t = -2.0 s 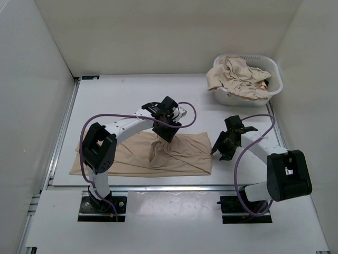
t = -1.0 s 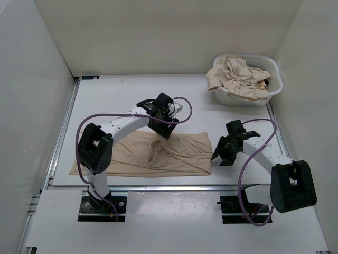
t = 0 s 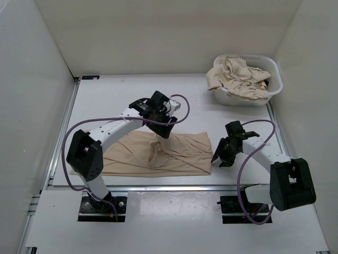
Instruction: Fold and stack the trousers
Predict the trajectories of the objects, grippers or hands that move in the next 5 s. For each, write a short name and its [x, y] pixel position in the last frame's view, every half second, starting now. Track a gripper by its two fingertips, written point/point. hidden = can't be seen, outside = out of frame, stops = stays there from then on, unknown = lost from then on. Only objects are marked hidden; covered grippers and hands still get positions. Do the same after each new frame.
robot's left gripper: [158, 131]/[168, 137] [161, 133]/[166, 135] [160, 136]/[163, 138] [162, 135]/[162, 135] [143, 163]/[143, 163] [136, 161]/[150, 163] [111, 136]/[126, 135] [76, 148]/[91, 140] [81, 148]/[81, 148] [72, 145]/[72, 145] [75, 164]/[80, 160]
robot's right gripper: [212, 161]/[219, 165] [211, 161]/[219, 166] [212, 161]/[219, 166] [211, 163]/[219, 168] [211, 164]/[219, 168] [207, 169]/[216, 172] [205, 169]/[213, 172] [202, 159]/[211, 163] stops

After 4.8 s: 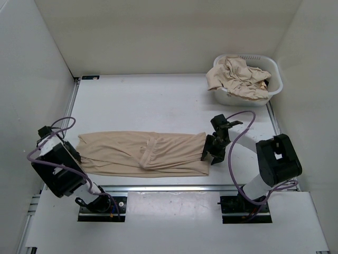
beige trousers: [142, 155] [143, 154] [150, 154] [185, 153] [175, 156] [166, 160] [166, 159] [165, 157] [165, 157] stops
robot's left gripper: [76, 165]/[80, 161] [68, 153]/[80, 146] [72, 152]/[85, 145] [106, 148]/[118, 145] [134, 155]/[141, 155] [137, 156]/[141, 156] [115, 141]/[127, 140] [144, 139]/[157, 147] [150, 151]/[151, 152] [134, 136]/[135, 137] [121, 134]/[132, 132]
robot's right gripper: [202, 160]/[211, 164] [200, 160]/[204, 162] [220, 154]/[220, 154] [235, 126]/[235, 126] [166, 139]/[166, 139] [149, 147]/[149, 147] [135, 151]/[145, 143] [191, 147]/[203, 148] [192, 162]/[201, 163] [197, 168]/[197, 168] [193, 169]/[201, 170]

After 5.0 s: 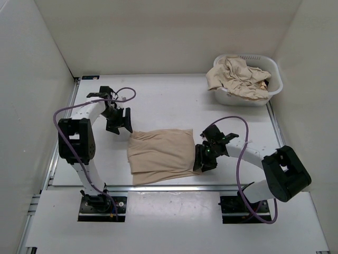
beige trousers: [163, 156] [163, 156] [163, 156] [164, 155] [162, 154] [162, 154] [161, 154] [161, 154] [164, 147] [167, 144] [167, 144]
robot's left gripper: [120, 134]/[132, 132] [122, 168]/[135, 175] [128, 164]/[137, 172] [134, 171]/[134, 171] [135, 177]/[135, 177] [129, 180]/[137, 191] [125, 142]/[140, 148] [126, 148]/[139, 149] [134, 133]/[134, 133] [130, 114]/[143, 114] [154, 106]/[166, 110]
robot's right gripper: [193, 169]/[201, 170] [180, 124]/[189, 124] [143, 135]/[151, 133] [144, 140]/[144, 140] [145, 127]/[145, 127] [140, 123]/[148, 125] [158, 115]/[172, 117] [181, 139]/[193, 143] [194, 139]/[194, 139] [197, 133]/[199, 134] [194, 138]/[195, 139]

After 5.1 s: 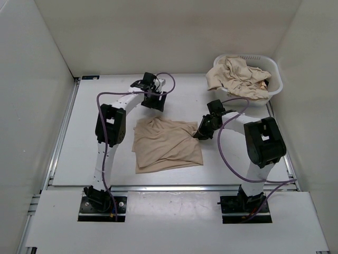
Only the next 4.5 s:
beige trousers: [166, 144] [166, 153] [166, 154] [166, 154] [164, 150] [162, 145] [163, 143] stops
robot's left gripper: [152, 109]/[163, 112] [135, 132]/[141, 134] [122, 127]/[135, 128] [120, 135]/[135, 134] [132, 149]/[137, 148] [138, 129]/[138, 129] [125, 126]/[138, 124] [99, 120]/[116, 119] [89, 130]/[106, 126] [89, 132]/[106, 128]
robot's right gripper: [194, 138]/[195, 139] [193, 139]/[194, 140] [189, 136]/[198, 143] [195, 139]/[207, 144] [195, 156]/[198, 158] [190, 160]/[190, 160] [186, 154]/[201, 156] [201, 132]/[219, 132] [202, 132]/[220, 133] [205, 131]/[223, 132]

